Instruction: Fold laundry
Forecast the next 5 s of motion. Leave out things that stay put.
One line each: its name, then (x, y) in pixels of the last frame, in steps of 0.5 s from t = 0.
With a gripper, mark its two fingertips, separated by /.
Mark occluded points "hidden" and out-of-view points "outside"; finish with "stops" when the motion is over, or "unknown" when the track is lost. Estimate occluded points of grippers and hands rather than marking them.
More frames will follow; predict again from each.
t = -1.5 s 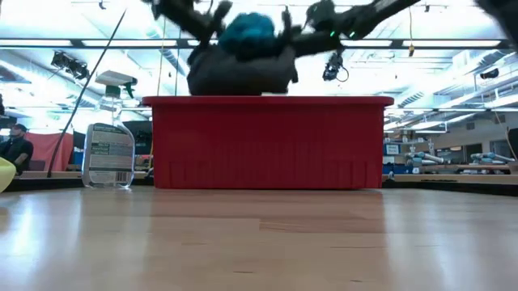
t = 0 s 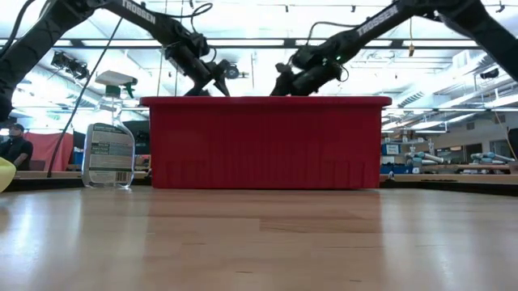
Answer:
folded yellow cloth: (4, 174) (4, 174) (4, 174) (4, 174) (4, 174) (4, 174) (4, 174) (20, 176) (70, 186) (91, 186) (91, 185)
robot's left gripper: (219, 108)/(231, 99) (216, 104)/(227, 94) (239, 90)/(246, 81) (230, 125)/(237, 123) (228, 89)/(234, 84) (205, 75)/(215, 68) (43, 112)/(58, 101) outside (204, 175)/(224, 152) (246, 79)/(262, 60) (18, 154)/(63, 146)
robot's right gripper: (263, 101)/(270, 113) (249, 107)/(256, 113) (258, 109)/(264, 117) (260, 100)/(268, 109) (261, 76)/(269, 85) (268, 30)/(273, 43) (288, 25)/(292, 44) (319, 27)/(324, 49) (318, 26)/(324, 48) (326, 43)/(330, 61) (345, 100)/(351, 125)

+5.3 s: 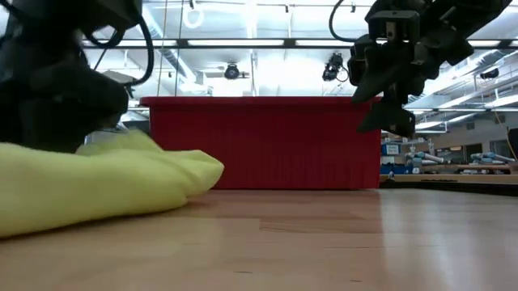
folded yellow cloth: (91, 183) (99, 184) (191, 186) (260, 185) (295, 183) (284, 159) (262, 102) (246, 80) (241, 99) hidden hidden
robot's left gripper: outside/(43, 195) (25, 230)/(61, 219) (171, 190)/(175, 186) (198, 200)/(202, 196) (231, 207)/(235, 203) (246, 187)/(249, 183) (267, 76)/(269, 73) (232, 63)/(234, 61) (219, 131)/(222, 130) (217, 117)/(227, 108) (217, 53)/(219, 49)
robot's right gripper: (351, 104)/(356, 132) (349, 110)/(355, 135) (351, 114)/(358, 138) (361, 134)/(373, 169) (323, 162)/(334, 199) (285, 156)/(286, 163) (269, 38)/(269, 44) (258, 59)/(259, 62) (264, 123)/(269, 130) (276, 99)/(282, 107) (286, 64)/(287, 73)

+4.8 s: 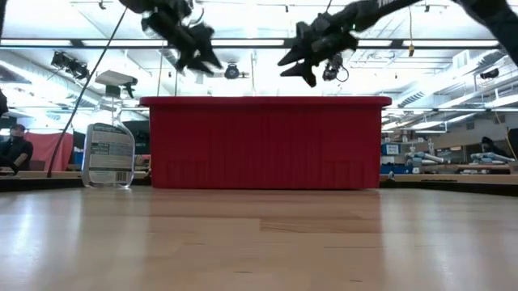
robot's left gripper: (215, 76)/(223, 69) (209, 52)/(206, 46) (208, 107)/(208, 107) (214, 112)/(214, 112) (221, 117)/(221, 117) (221, 62)/(221, 61) (225, 14)/(225, 14) (202, 5)/(202, 4) (206, 19)/(206, 19) (187, 45)/(187, 45) (168, 57)/(168, 57)
robot's right gripper: (276, 64)/(278, 75) (302, 58)/(301, 63) (323, 109)/(323, 109) (308, 111)/(308, 111) (320, 110)/(320, 110) (301, 75)/(301, 75) (297, 6)/(297, 6) outside outside (381, 15)/(381, 15) (393, 30)/(393, 31)

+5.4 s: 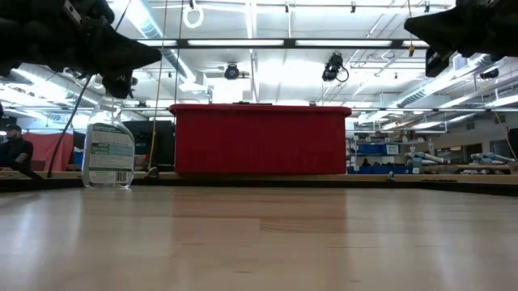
robot's left gripper: (160, 53)/(160, 53) (154, 67)/(154, 67) (154, 65)/(154, 65) (146, 55)/(146, 55) (135, 68)/(135, 68) (132, 83)/(132, 83) (132, 86)/(132, 86) (133, 91)/(133, 91) stops
robot's right gripper: (403, 27)/(403, 27) (412, 34)/(411, 34) (413, 55)/(413, 55) (418, 53)/(418, 53) (421, 55)/(421, 55) (422, 55)/(422, 55) (420, 62)/(420, 62) stops

